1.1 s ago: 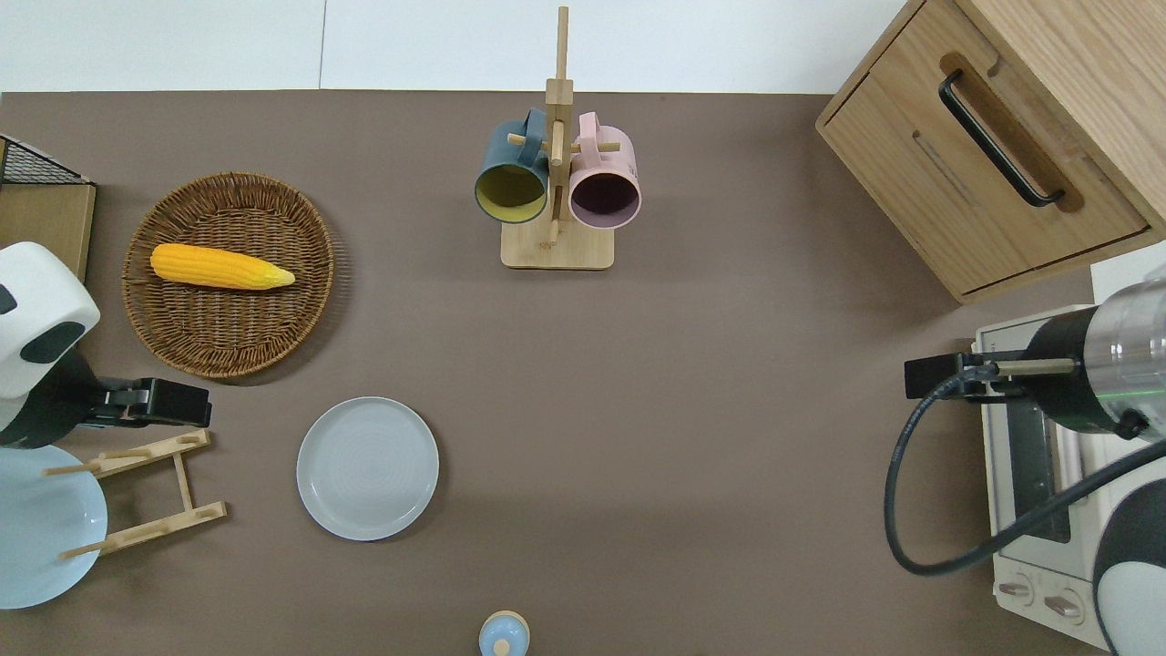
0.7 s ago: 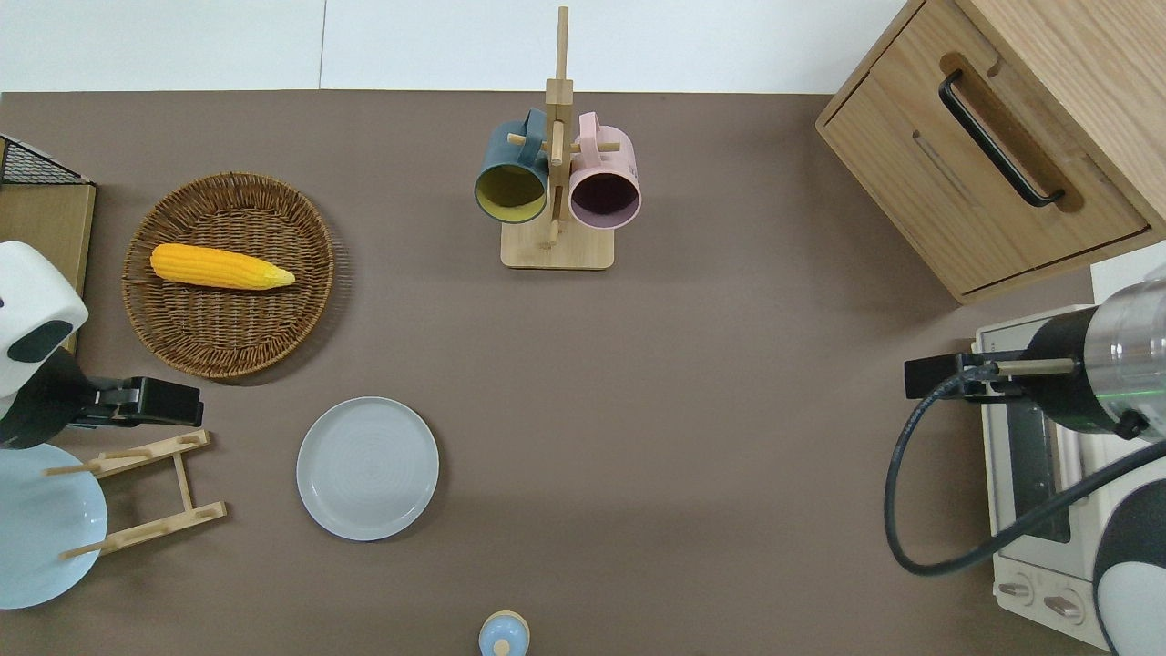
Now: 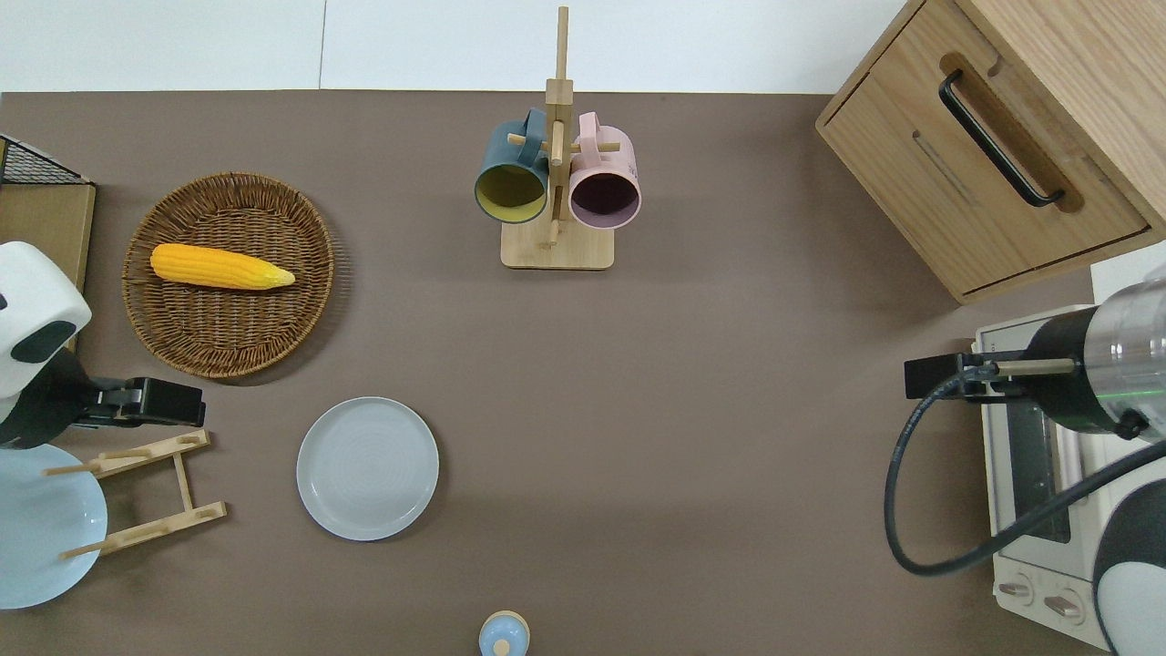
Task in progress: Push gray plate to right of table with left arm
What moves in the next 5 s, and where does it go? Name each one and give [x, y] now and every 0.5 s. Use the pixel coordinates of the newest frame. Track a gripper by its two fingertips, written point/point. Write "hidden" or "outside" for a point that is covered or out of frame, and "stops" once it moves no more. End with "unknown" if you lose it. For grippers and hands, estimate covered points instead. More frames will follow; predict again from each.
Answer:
gray plate: [368, 468] [368, 468] [368, 468] [368, 468] [368, 468] [368, 468] [368, 468] [370, 466] [373, 462] [393, 457] [434, 452]
robot's left gripper: [199, 416]/[101, 418] [208, 414]/[111, 415] [228, 402]/[144, 408] [262, 422]/[185, 430] [285, 446]/[214, 456] [306, 462]/[242, 473] [318, 473]/[270, 483] [314, 475]/[293, 480] [312, 476]/[306, 478] [330, 477]/[328, 478] [382, 477]/[380, 478]

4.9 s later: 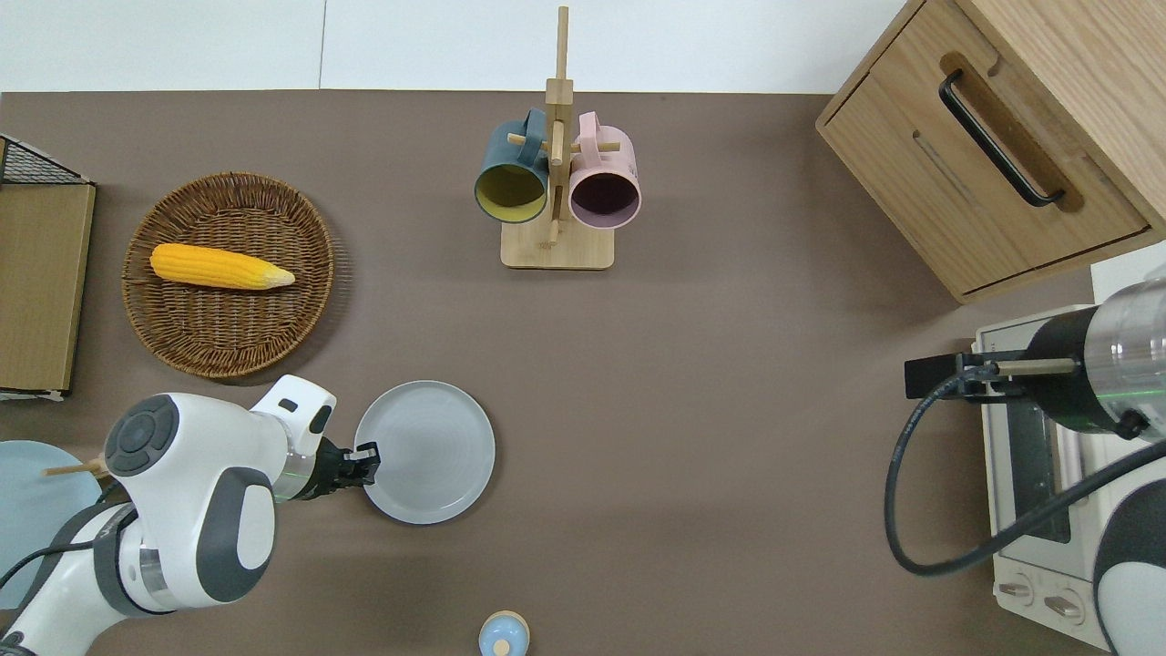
gray plate: [425, 452] [498, 456] [556, 466] [597, 470] [645, 468] [691, 463] stops
robot's left gripper: [371, 477]/[369, 478] [445, 484]/[443, 485] [500, 493]/[498, 494] [537, 494]/[535, 495] [586, 489]/[584, 490] [632, 485]/[629, 486] [657, 475]/[619, 489] [642, 471]/[581, 498] [505, 435]/[436, 464] [361, 395]/[287, 424] [266, 372]/[175, 391]

